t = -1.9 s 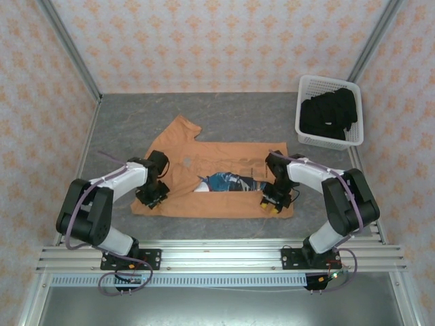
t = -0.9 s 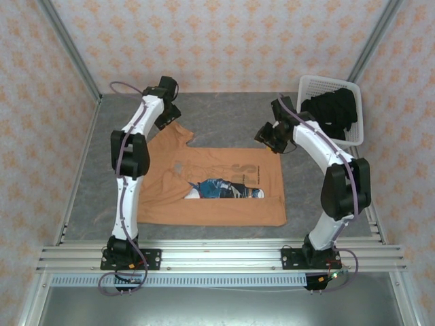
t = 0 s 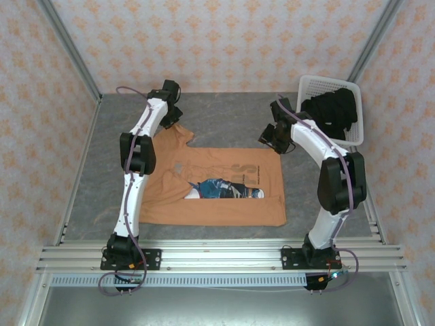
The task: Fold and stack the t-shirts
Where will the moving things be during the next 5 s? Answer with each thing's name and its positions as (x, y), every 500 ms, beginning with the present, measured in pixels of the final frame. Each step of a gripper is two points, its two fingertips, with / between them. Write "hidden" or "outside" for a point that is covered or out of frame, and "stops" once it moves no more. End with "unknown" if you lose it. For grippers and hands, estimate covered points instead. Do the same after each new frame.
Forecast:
orange t-shirt: (204, 183) (204, 183) (204, 183) (204, 183) (205, 193) (205, 198) (205, 199) stops
robot's left gripper: (171, 124)/(173, 123) (170, 121)/(170, 121) (170, 120)/(170, 120) (163, 131)/(163, 131) (142, 165)/(142, 165) (139, 201)/(139, 201) (145, 210)/(145, 210) (145, 214)/(145, 214) (146, 215)/(146, 215) (142, 215)/(142, 215) (136, 203)/(136, 203)
robot's right gripper: (261, 143)/(270, 147) (270, 146)/(279, 149) (271, 148)/(276, 150) (277, 150)/(277, 150) (279, 158)/(279, 158) (279, 183)/(279, 183) (280, 189)/(280, 189) (281, 193)/(288, 195) (276, 197)/(278, 197) (276, 201)/(278, 201) (276, 201)/(278, 201)

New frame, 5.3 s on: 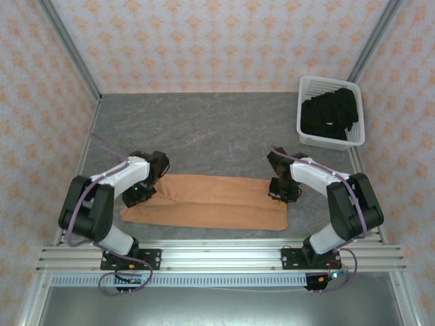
orange t-shirt: (207, 202) (207, 202) (209, 198) (222, 178) (226, 159) (223, 156) (223, 156) (223, 156) (222, 157) (222, 163) (220, 156)
robot's left gripper: (129, 203)/(136, 200) (127, 193)/(136, 187) (151, 208)/(154, 206) (176, 157)/(177, 156) (207, 110)/(211, 106) (192, 103)/(201, 95) (192, 214)/(202, 209) (203, 216)/(207, 214) (207, 215)/(207, 215) (205, 220)/(205, 220) (200, 195)/(200, 195)
robot's right gripper: (276, 201)/(278, 201) (272, 189)/(278, 189) (267, 190)/(270, 191) (274, 191)/(276, 191) (237, 200)/(241, 202) (245, 172)/(254, 177) (252, 201)/(260, 205) (246, 209)/(254, 212) (248, 212)/(248, 212) (249, 215)/(249, 215) (246, 187)/(246, 187)

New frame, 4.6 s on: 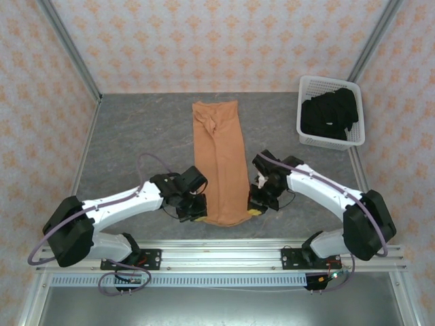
orange t-shirt: (222, 164) (220, 153) (219, 145) (219, 140) (219, 139) (219, 138) (219, 143) (217, 156) (215, 169) (214, 173) (214, 165)
robot's left gripper: (205, 217)/(205, 217) (197, 189)/(197, 189) (198, 154)/(198, 154) (198, 139)/(203, 135) (184, 165)/(193, 156) (197, 176)/(204, 166) (203, 154)/(203, 154) (195, 149)/(195, 149) (191, 203)/(191, 203) (187, 196)/(187, 196) (189, 163)/(189, 163)
robot's right gripper: (248, 213)/(248, 213) (245, 180)/(245, 180) (240, 147)/(240, 147) (236, 134)/(241, 137) (246, 154)/(256, 159) (238, 168)/(247, 174) (240, 157)/(240, 157) (238, 146)/(238, 146) (237, 200)/(237, 200) (238, 195)/(238, 195) (236, 159)/(236, 159)

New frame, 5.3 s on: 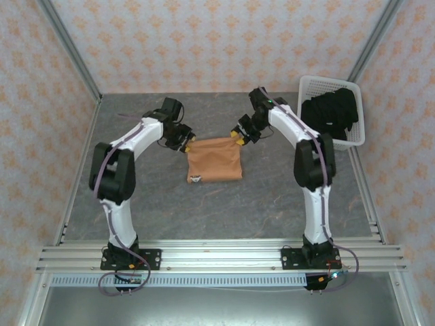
orange t-shirt: (214, 160) (214, 158) (214, 158) (207, 152) (183, 137) (151, 116) (143, 109) stops
robot's left gripper: (189, 147)/(194, 141) (183, 153)/(192, 140) (205, 190)/(210, 173) (218, 173)/(218, 172) (171, 154)/(171, 154) (141, 127)/(141, 127) (139, 123)/(140, 120) (118, 118)/(134, 98) (102, 168)/(125, 153) (114, 177)/(138, 169) (125, 153)/(149, 149)
robot's right gripper: (231, 137)/(235, 141) (242, 130)/(252, 137) (249, 168)/(258, 178) (250, 166)/(257, 176) (250, 166)/(258, 175) (245, 156)/(254, 165) (243, 149)/(252, 158) (252, 117)/(266, 130) (287, 131)/(312, 139) (292, 162)/(317, 164) (298, 154)/(322, 157)

